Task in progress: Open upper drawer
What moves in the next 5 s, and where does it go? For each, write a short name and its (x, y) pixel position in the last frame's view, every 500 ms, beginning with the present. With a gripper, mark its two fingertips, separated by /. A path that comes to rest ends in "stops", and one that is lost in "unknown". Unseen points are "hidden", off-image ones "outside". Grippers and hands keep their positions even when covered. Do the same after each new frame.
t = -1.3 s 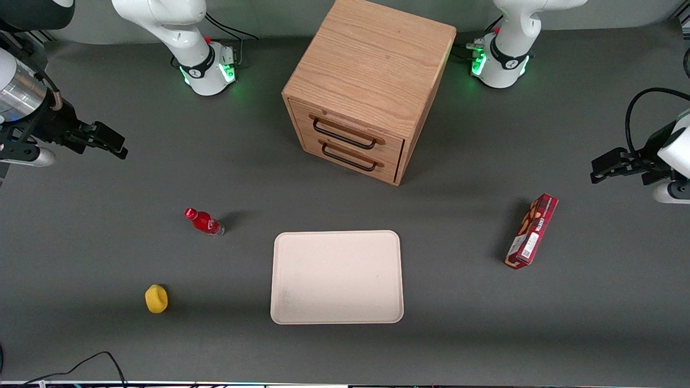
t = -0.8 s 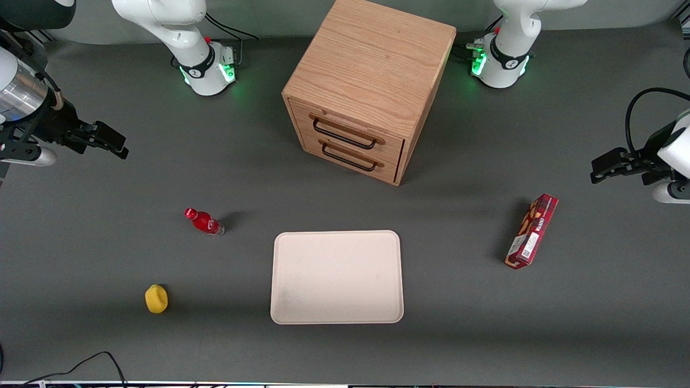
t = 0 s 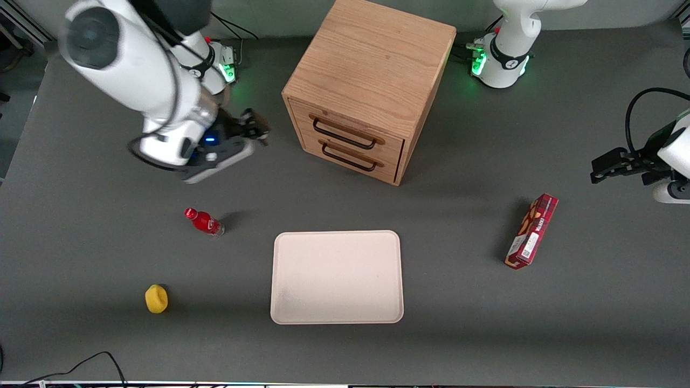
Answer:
wooden upper drawer with black handle: (364, 92) (364, 92) (364, 92) (364, 92) (364, 92) (359, 103) (350, 122) (343, 138) (335, 154) (329, 168) (327, 172)
gripper: (229, 162)/(265, 143) (301, 160)/(324, 130) (320, 166)/(334, 133) (331, 166)/(342, 134) (336, 171)/(347, 139) (325, 190)/(336, 158) (316, 208)/(329, 177) (307, 225)/(321, 194) (295, 246)/(310, 214) (284, 258)/(301, 225) (278, 264)/(295, 232)

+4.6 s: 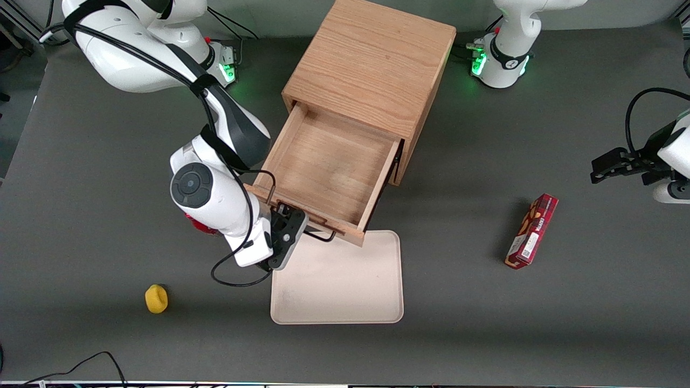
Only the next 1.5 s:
gripper: (280, 262)/(297, 229) (280, 264)/(297, 231) (251, 263)/(276, 228) (122, 203)/(162, 185)

